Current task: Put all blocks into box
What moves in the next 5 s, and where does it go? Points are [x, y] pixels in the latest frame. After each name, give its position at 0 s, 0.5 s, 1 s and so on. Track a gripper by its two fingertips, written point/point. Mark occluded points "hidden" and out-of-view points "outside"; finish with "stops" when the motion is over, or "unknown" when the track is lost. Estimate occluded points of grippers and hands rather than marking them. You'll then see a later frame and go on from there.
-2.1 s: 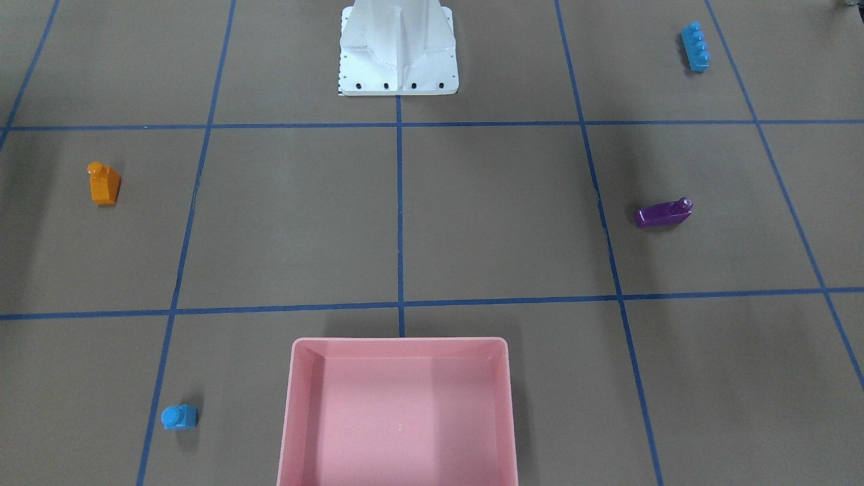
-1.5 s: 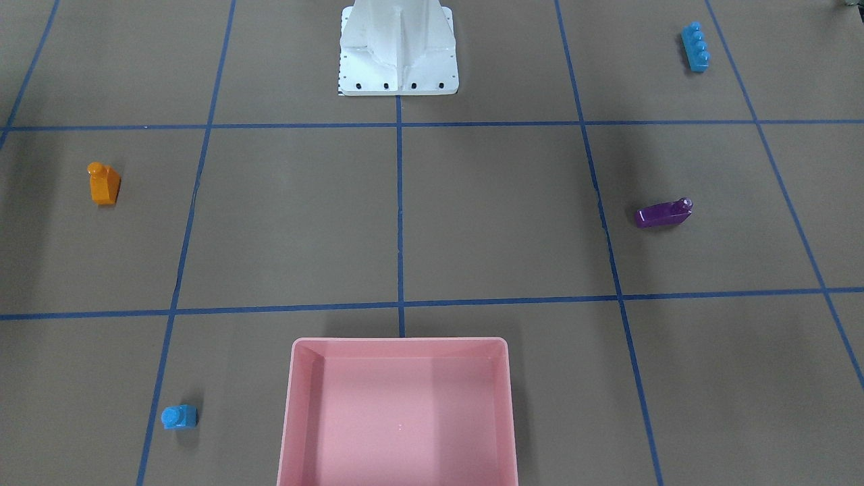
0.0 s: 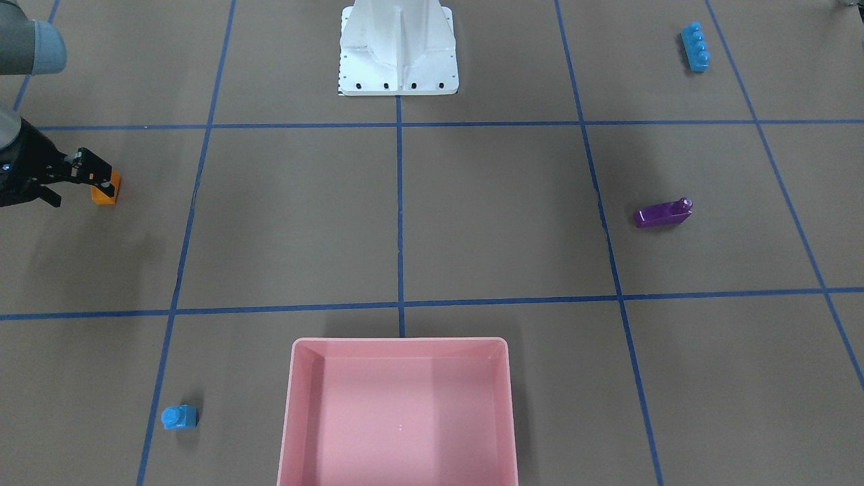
orange block: [104, 184] [104, 184] [104, 184] [102, 185] [99, 187] [96, 190] [131, 210] [183, 238] [243, 285] [292, 337] [318, 386]
robot's left gripper: outside outside outside outside [855, 221]/[800, 211] [781, 206]/[729, 190] [752, 205]/[703, 179] [716, 207]/[676, 176] [698, 215]/[661, 184] [695, 220]/[658, 190] [691, 222]/[656, 192]
robot's right gripper: [114, 196]/[65, 206] [126, 181]/[78, 190] [127, 182]/[85, 189] [120, 184]/[103, 187] [112, 178]/[94, 181] [119, 192]/[99, 194] [152, 202]/[130, 203] [204, 227]/[181, 225] [266, 275]/[244, 271] [321, 331]/[297, 327] [341, 375]/[316, 371]

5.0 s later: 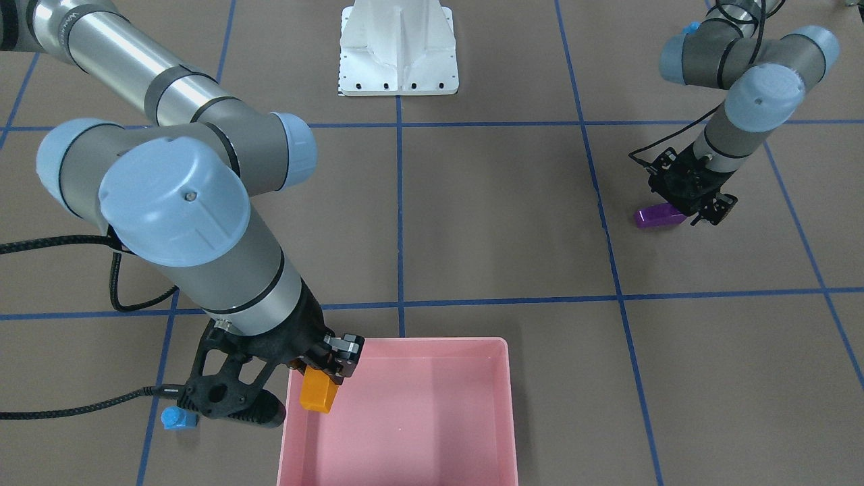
orange block: [319, 387] [335, 406] [346, 418] [348, 415] stops
purple block: [664, 212] [664, 212] [664, 212] [663, 213] [662, 214] [654, 209] [639, 202] [612, 208] [584, 226] [547, 288] [517, 337]
robot's left gripper: [691, 222]/[655, 192] [686, 226]/[651, 195] [683, 229]/[649, 198] [682, 229]/[648, 199] [683, 227]/[651, 200] [669, 219]/[657, 208] [651, 198]/[637, 187] [625, 187]/[609, 176] [595, 218]/[575, 207] [561, 280]/[538, 269] [516, 371]/[492, 362]
robot's right gripper: [341, 376]/[316, 372] [355, 401]/[331, 398] [366, 414]/[343, 412] [388, 411]/[341, 405] [391, 409]/[322, 400] [355, 383]/[280, 370] [254, 376]/[176, 371] [199, 389]/[125, 393] [194, 415]/[124, 421] [199, 415]/[134, 422] [204, 411]/[141, 417]

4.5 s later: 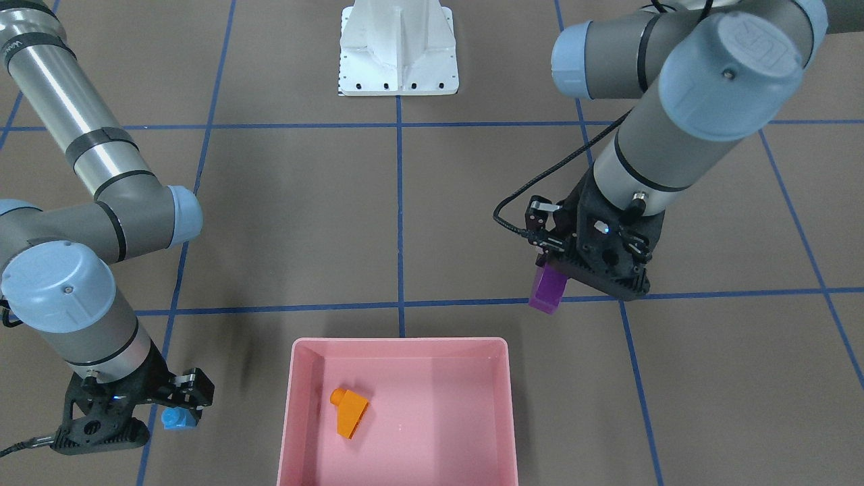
purple block: [549, 283] [519, 332] [490, 381] [460, 430] [446, 430] [434, 426] [422, 417] stops
small blue block: [180, 417] [180, 417] [180, 417] [180, 417] [169, 422] [154, 430] [128, 448] [166, 449] [235, 441] [292, 435] [349, 428]
robot's left gripper: [564, 271]/[541, 261] [519, 366]/[495, 357] [486, 404]/[462, 397] [470, 412]/[447, 406] [465, 413]/[442, 407] [440, 405]/[417, 401] [429, 399]/[401, 396] [443, 398]/[380, 392] [492, 388]/[424, 380] [606, 341]/[543, 330] [713, 257]/[654, 246]
robot's right gripper: [198, 416]/[133, 422] [204, 411]/[141, 417] [200, 410]/[138, 415] [202, 412]/[144, 417] [201, 417]/[166, 420] [164, 434]/[140, 437] [136, 450]/[109, 453] [183, 451]/[155, 453] [272, 437]/[244, 440] [324, 442]/[299, 446] [366, 425]/[342, 430]

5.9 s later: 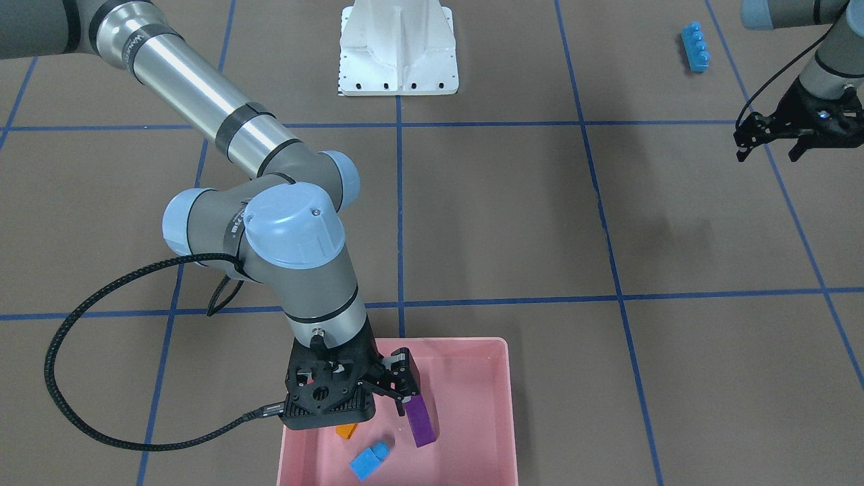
long blue block: [695, 47] [695, 47] [695, 47] [695, 47] [695, 47] [695, 47] [695, 47] [695, 47] [695, 47] [686, 40] [661, 19]
robot's left gripper: [788, 161]/[739, 161] [791, 115]/[749, 115] [769, 92]/[730, 92] [751, 75]/[713, 75] [730, 59]/[692, 57] [720, 52]/[683, 49] [717, 56]/[683, 52] [715, 56]/[686, 52] [704, 56]/[691, 54] [699, 39]/[686, 38] [674, 13]/[661, 12]
robot's right gripper: [401, 412]/[336, 420] [392, 369]/[321, 372] [281, 315]/[207, 318] [125, 261]/[51, 271] [80, 230]/[11, 241] [64, 217]/outside [57, 200]/outside [51, 195]/outside [37, 190]/outside outside outside

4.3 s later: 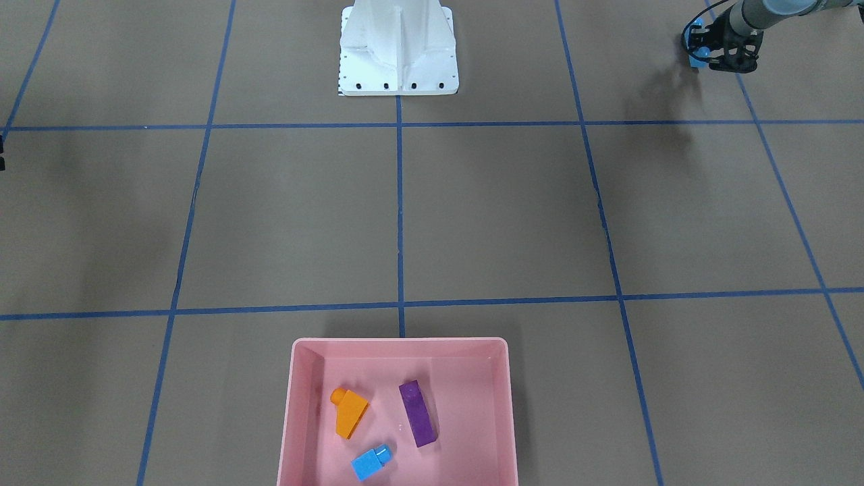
long blue block: [695, 47] [670, 26] [639, 30] [594, 85] [550, 139] [514, 183] [502, 196] [489, 212] [476, 239] [457, 308] [439, 378]
robot's left gripper: [703, 52]/[690, 50] [684, 16]/[671, 15] [640, 33]/[629, 30] [581, 100]/[569, 95] [546, 161]/[532, 158] [526, 194]/[511, 190] [512, 211]/[496, 208] [510, 212]/[494, 208] [485, 245]/[468, 244] [424, 327]/[406, 333] [422, 400]/[406, 413]
robot's right gripper: [4, 169]/outside outside outside outside outside outside outside outside outside stops

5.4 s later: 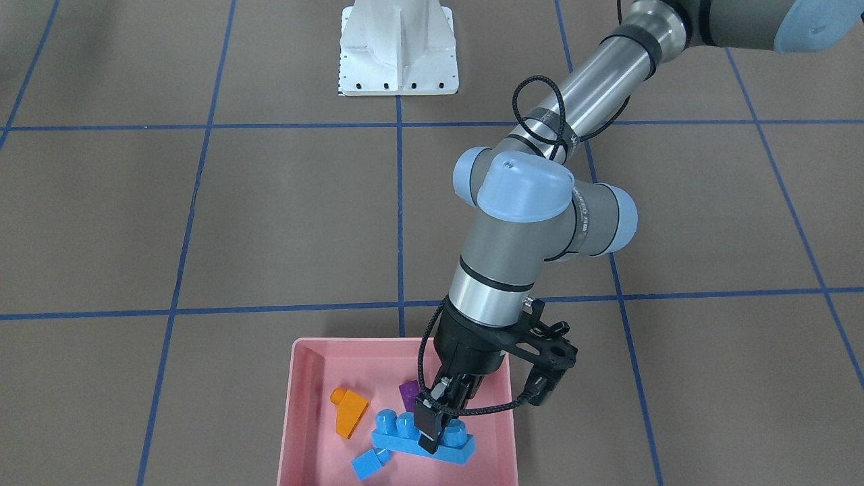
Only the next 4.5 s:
long blue block: [423, 437] [416, 427] [411, 423] [407, 431] [403, 440] stops
robot's left gripper: [440, 431]/[426, 445] [433, 419]/[419, 433] [425, 411]/[411, 424] [425, 405]/[405, 423] [426, 401]/[405, 422] [437, 390]/[400, 425] [450, 390]/[411, 427] [599, 418]/[557, 456] [761, 393]/[711, 418] [804, 375]/[753, 398]
robot's right gripper: outside outside outside outside outside outside outside outside outside [18, 321]/outside

